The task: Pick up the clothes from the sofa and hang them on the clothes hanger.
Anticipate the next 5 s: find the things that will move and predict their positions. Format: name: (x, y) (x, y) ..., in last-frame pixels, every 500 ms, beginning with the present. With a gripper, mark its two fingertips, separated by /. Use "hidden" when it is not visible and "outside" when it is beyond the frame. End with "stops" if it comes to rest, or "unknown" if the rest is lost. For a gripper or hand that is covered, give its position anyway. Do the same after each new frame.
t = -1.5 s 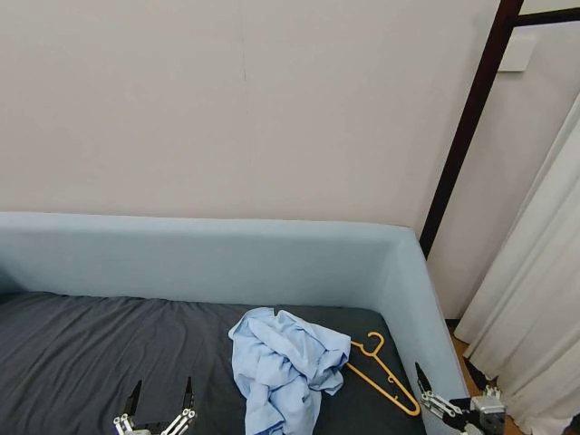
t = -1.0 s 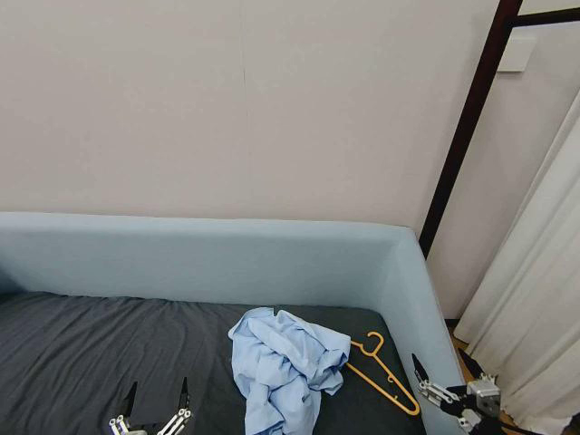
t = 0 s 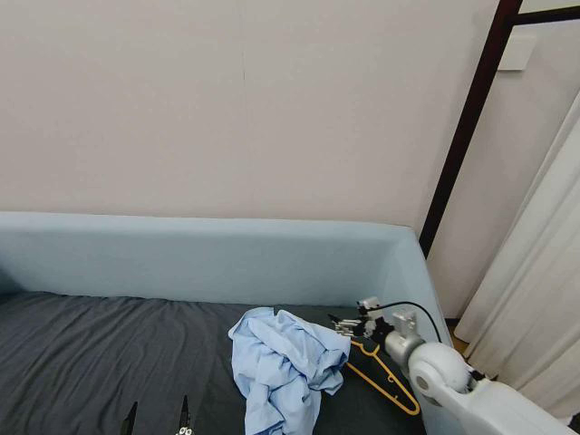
light blue shirt: (285, 370) (285, 370) (285, 370) (285, 370) (285, 369) (283, 362) (273, 339) (232, 320) (235, 354) (256, 376) (267, 378)
robot's left gripper: (137, 407)/(183, 399) (130, 424)/(176, 412) (124, 430)/(171, 417) (121, 429)/(168, 415) (119, 432)/(165, 417) (119, 430)/(165, 414) (115, 427)/(162, 410) (108, 433)/(155, 413) outside/(158, 421) outside/(169, 423) outside/(171, 422)
robot's right gripper: (353, 304)/(327, 315) (300, 323)/(275, 335) (286, 335)/(263, 345) (281, 340)/(272, 344) (280, 340)/(280, 340) (271, 291)/(271, 291) (241, 226)/(241, 226) (154, 139)/(153, 139) (229, 227)/(229, 227) (345, 320)/(345, 321) (370, 338)/(367, 340)

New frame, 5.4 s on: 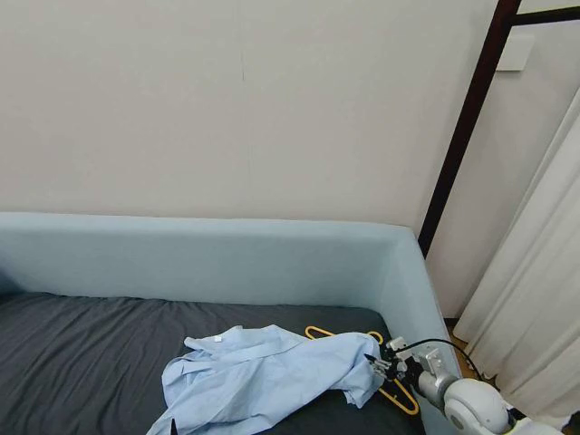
light blue shirt: (265, 380) (265, 380) (265, 380) (265, 380) (264, 380) (263, 380) (263, 380) (243, 334) (206, 340) (211, 374) (228, 383)
robot's left gripper: outside/(170, 422) outside/(172, 430) outside outside outside outside outside outside outside outside outside
robot's right gripper: (384, 345)/(372, 351) (332, 326)/(311, 345) (267, 323)/(248, 345) (253, 334)/(234, 353) (255, 355)/(242, 374) (252, 363)/(247, 370) (252, 355)/(252, 355) (235, 286)/(235, 286) (184, 258)/(184, 258) (277, 347)/(277, 347) (269, 299)/(269, 299)

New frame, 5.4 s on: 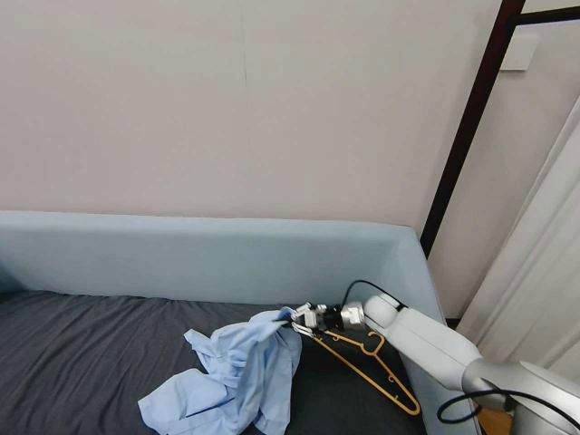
light blue shirt: (230, 379) (242, 380) (248, 383) (250, 384) (250, 384) (250, 384) (250, 384) (264, 379) (281, 373) (297, 363) (305, 354)
robot's left gripper: outside outside/(171, 433) outside/(169, 429) (127, 427)/(170, 412) (133, 416)/(177, 404) (127, 421)/(171, 408) (124, 426)/(169, 411) (125, 430)/(169, 415) (131, 396)/(176, 385) (145, 339)/(189, 334) (169, 310)/(207, 310)
robot's right gripper: (275, 320)/(275, 320) (323, 367)/(323, 375) (364, 321)/(357, 345) (378, 363)/(349, 366) (363, 422)/(337, 420) (355, 412)/(331, 408) (335, 416)/(325, 415) (329, 405)/(329, 405) (357, 345)/(357, 345) (359, 291)/(359, 291) (350, 272)/(350, 272)

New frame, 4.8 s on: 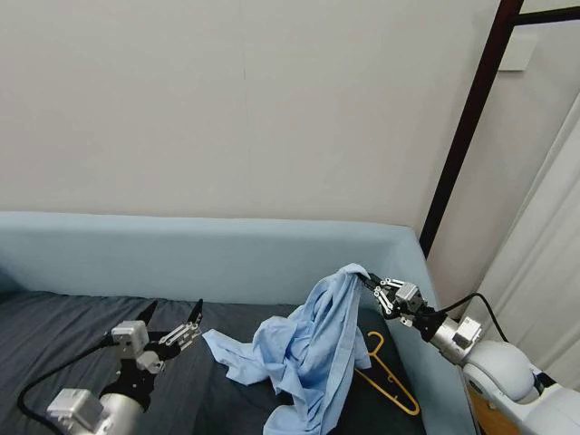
light blue shirt: (304, 355) (307, 353) (309, 354) (311, 356) (312, 355) (311, 355) (311, 352) (300, 325) (286, 282) (277, 269) (280, 294)
robot's left gripper: (155, 306)/(197, 304) (205, 324)/(237, 325) (257, 317)/(283, 327) (275, 317)/(299, 329) (295, 320)/(311, 328) (302, 323)/(305, 325) (288, 309)/(288, 309) (251, 263)/(251, 263) (214, 193)/(214, 193) (211, 193)/(211, 193) (181, 158)/(181, 158)
robot's right gripper: (359, 273)/(359, 273) (352, 269)/(352, 269) (362, 273)/(362, 273) (364, 276)/(364, 276) (365, 273)/(364, 273) (365, 273)/(365, 273) (368, 274)/(368, 274) (368, 243)/(368, 243) (360, 180)/(360, 180) (384, 188)/(384, 188) (378, 186)/(378, 186)

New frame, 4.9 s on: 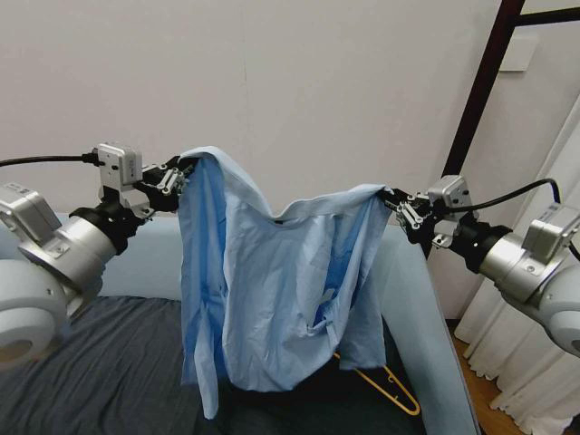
light blue shirt: (281, 283) (275, 337) (266, 367) (260, 377) (259, 380) stops
orange clothes hanger: (365, 367) (365, 367) (365, 367) (365, 367) (365, 367) (365, 367) (365, 367) (365, 367) (365, 365) (366, 357) (367, 348)
robot's left gripper: (193, 155)/(193, 155) (182, 211)/(182, 211) (201, 293)/(201, 293) (196, 315)/(196, 315) (194, 313)/(195, 313) (195, 314)/(195, 314) (203, 314)/(203, 314) (206, 317)/(206, 317) (200, 305)/(201, 305) (203, 306)/(203, 306) (204, 309)/(204, 309)
robot's right gripper: (378, 190)/(378, 190) (360, 248)/(360, 248) (328, 298)/(328, 299) (319, 303)/(319, 303) (321, 312)/(316, 315) (351, 317)/(333, 328) (373, 342)/(352, 354) (389, 356)/(368, 367) (384, 358)/(370, 364) (381, 362)/(379, 363) (384, 352)/(382, 353)

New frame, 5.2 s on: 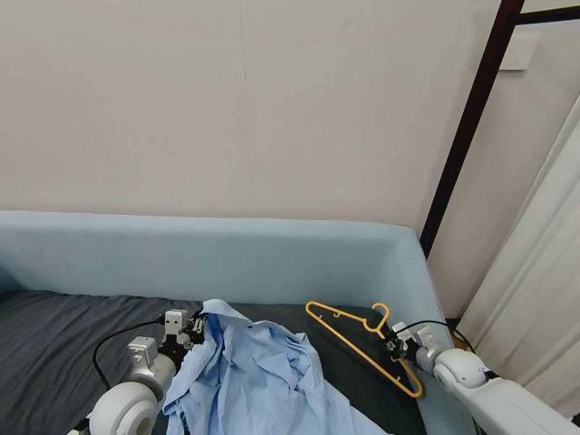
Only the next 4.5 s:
light blue shirt: (257, 383) (257, 384) (258, 385) (262, 385) (268, 385) (269, 382) (268, 379) (267, 376) (266, 374) (263, 369)
orange clothes hanger: (367, 344) (336, 357) (307, 366) (294, 361) (292, 348) (285, 339) (282, 334) (281, 329) (282, 325) (281, 318)
robot's left gripper: (207, 309)/(207, 309) (203, 307)/(203, 307) (208, 318)/(208, 318) (211, 320)/(211, 320) (231, 330)/(231, 330) (237, 321)/(237, 321) (251, 308)/(251, 308) (285, 316)/(285, 316) (287, 327)/(287, 327) (264, 324)/(276, 330)
robot's right gripper: (384, 337)/(383, 337) (357, 340)/(356, 341) (334, 362)/(333, 363) (314, 355)/(313, 356) (317, 336)/(316, 338) (307, 335)/(306, 336) (307, 327)/(306, 328) (304, 319)/(303, 321) (305, 312)/(304, 314) (304, 307)/(302, 308)

